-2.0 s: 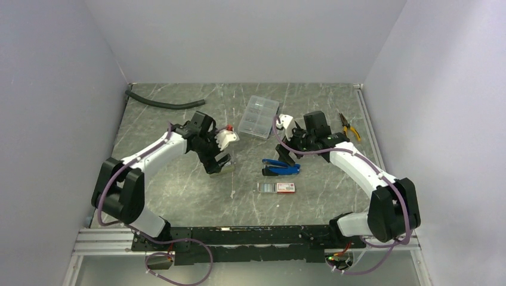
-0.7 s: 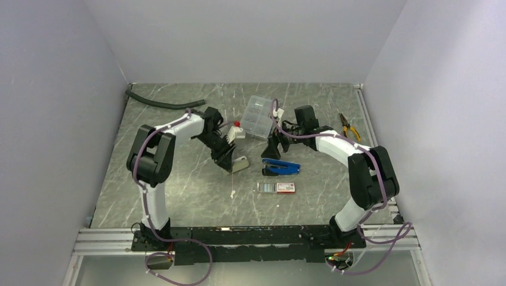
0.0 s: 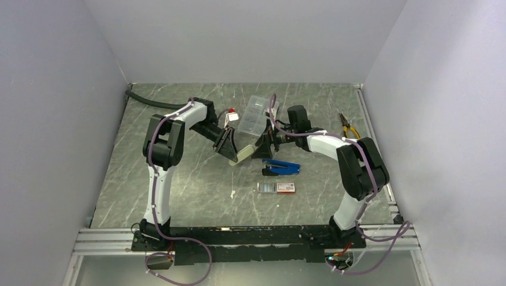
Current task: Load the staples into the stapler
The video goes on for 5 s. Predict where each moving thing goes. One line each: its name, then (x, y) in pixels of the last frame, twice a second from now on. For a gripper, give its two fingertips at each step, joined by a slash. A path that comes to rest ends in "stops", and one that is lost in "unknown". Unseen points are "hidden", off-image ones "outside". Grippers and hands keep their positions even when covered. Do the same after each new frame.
robot's left gripper: (239, 159)/(238, 160) (239, 159)/(238, 160) (237, 160)/(236, 161) (226, 148)/(231, 161) (234, 145)/(238, 162) (234, 151)/(237, 163) (233, 155)/(234, 162) (226, 158)/(228, 167) (225, 150)/(230, 167) (210, 129)/(221, 144) (211, 126)/(223, 139)
robot's right gripper: (251, 156)/(254, 145) (246, 154)/(247, 148) (246, 154)/(246, 151) (241, 153)/(244, 154) (239, 153)/(242, 155) (239, 153)/(242, 156) (237, 152)/(243, 156) (248, 144)/(255, 147) (265, 143)/(272, 138) (281, 168)/(287, 151) (286, 178)/(289, 162)

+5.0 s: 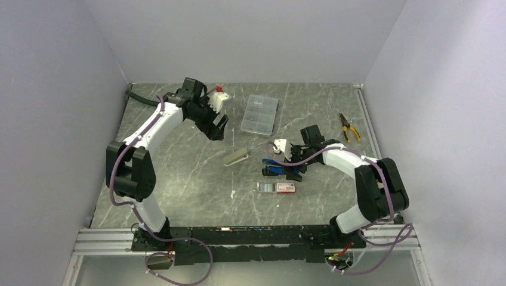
blue stapler: (281, 167) (278, 167) (273, 162) (267, 164) (268, 165) (268, 166) (268, 165) (266, 168) (264, 168) (265, 168) (264, 160)
robot's left gripper: (212, 126)/(223, 138) (224, 123)/(233, 134) (241, 137)/(243, 153) (254, 147)/(247, 168) (255, 149)/(248, 170) (257, 154)/(253, 166) (257, 155)/(254, 164) (256, 158)/(254, 167) (255, 163)/(254, 171) (257, 162)/(258, 170) (256, 155)/(257, 162)
robot's right gripper: (286, 178)/(289, 162) (282, 172)/(283, 164) (277, 165)/(278, 159) (272, 168)/(271, 165) (272, 168)/(270, 166) (271, 168)/(270, 166) (272, 166)/(270, 165) (273, 165)/(272, 161) (273, 159)/(275, 147) (262, 169)/(264, 153) (266, 155)/(267, 150)

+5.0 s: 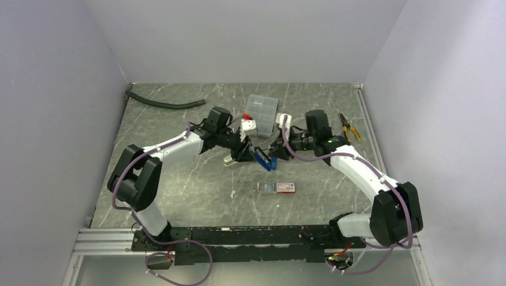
blue stapler: (264, 160) (284, 154) (294, 156) (299, 160) (302, 160) (306, 159) (310, 159) (299, 158) (290, 156) (284, 156) (284, 156)
robot's left gripper: (255, 153)/(256, 160) (264, 148)/(265, 153) (271, 151)/(272, 155) (276, 155)/(277, 160) (275, 156)/(276, 161) (273, 158)/(274, 164) (267, 152)/(270, 168) (264, 153)/(264, 170) (255, 149)/(256, 167) (231, 126)/(239, 148) (222, 128)/(235, 147)
robot's right gripper: (269, 153)/(270, 147) (300, 148)/(303, 143) (318, 157)/(321, 152) (321, 162)/(324, 157) (323, 160)/(325, 155) (327, 158)/(330, 153) (331, 157)/(334, 152) (316, 154)/(318, 148) (311, 150)/(315, 135) (315, 135)/(329, 115) (297, 138)/(308, 121)

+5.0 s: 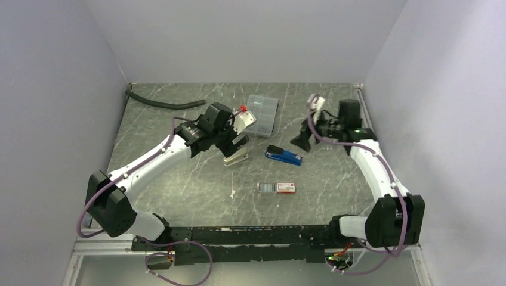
blue stapler: (284, 156) (284, 156) (281, 153) (278, 156) (282, 159) (294, 160) (301, 157) stops
robot's left gripper: (221, 128)/(235, 147) (218, 129)/(232, 146) (238, 137)/(247, 155) (261, 140)/(265, 159) (270, 153)/(270, 154) (278, 157)/(278, 158) (273, 160)/(274, 161) (274, 161)/(274, 162) (272, 161)/(273, 164) (269, 159)/(273, 169) (266, 152)/(270, 168)
robot's right gripper: (291, 141)/(301, 124) (273, 155)/(278, 141) (275, 151)/(276, 145) (273, 153)/(274, 147) (275, 153)/(276, 147) (312, 155)/(314, 150) (336, 163)/(338, 160) (336, 158)/(342, 150) (309, 146)/(314, 139) (306, 144)/(310, 139) (305, 140)/(311, 132)

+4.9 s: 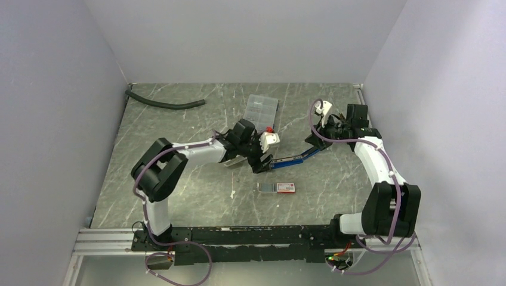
robot's left gripper: (266, 154)/(271, 170) (263, 169)/(262, 180) (265, 186)/(264, 189) (267, 182)/(267, 186) (268, 182)/(269, 187) (257, 179)/(260, 182) (259, 185)/(262, 186) (259, 185)/(263, 186) (258, 186)/(263, 187) (258, 184)/(263, 186) (248, 160)/(253, 163)
robot's right gripper: (305, 140)/(311, 131) (292, 162)/(295, 152) (288, 168)/(291, 159) (287, 171)/(290, 162) (287, 175)/(289, 166) (276, 185)/(275, 174) (278, 191)/(277, 179) (280, 196)/(278, 182) (278, 194)/(277, 184) (277, 192)/(277, 184) (278, 187)/(275, 180)

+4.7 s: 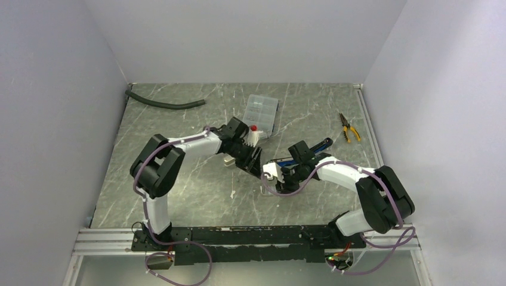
red and white staple box: (277, 189) (273, 182) (272, 184) (272, 185) (272, 184) stops
robot's left gripper: (256, 175)/(261, 177) (242, 150)/(247, 153) (233, 140)/(239, 143) (227, 138)/(234, 141) (227, 138)/(234, 141) (227, 137)/(234, 140) (226, 137)/(233, 140) (228, 138)/(234, 142) (228, 140)/(234, 144) (228, 140)/(234, 144) (229, 144)/(235, 149)
robot's right gripper: (279, 193)/(277, 185) (275, 183)/(270, 177) (272, 190)/(263, 175) (266, 191)/(266, 182) (267, 190)/(269, 183) (267, 187)/(269, 182) (267, 181)/(268, 179) (266, 181)/(266, 179) (266, 186)/(268, 178) (265, 180)/(266, 178) (268, 177)/(268, 176)

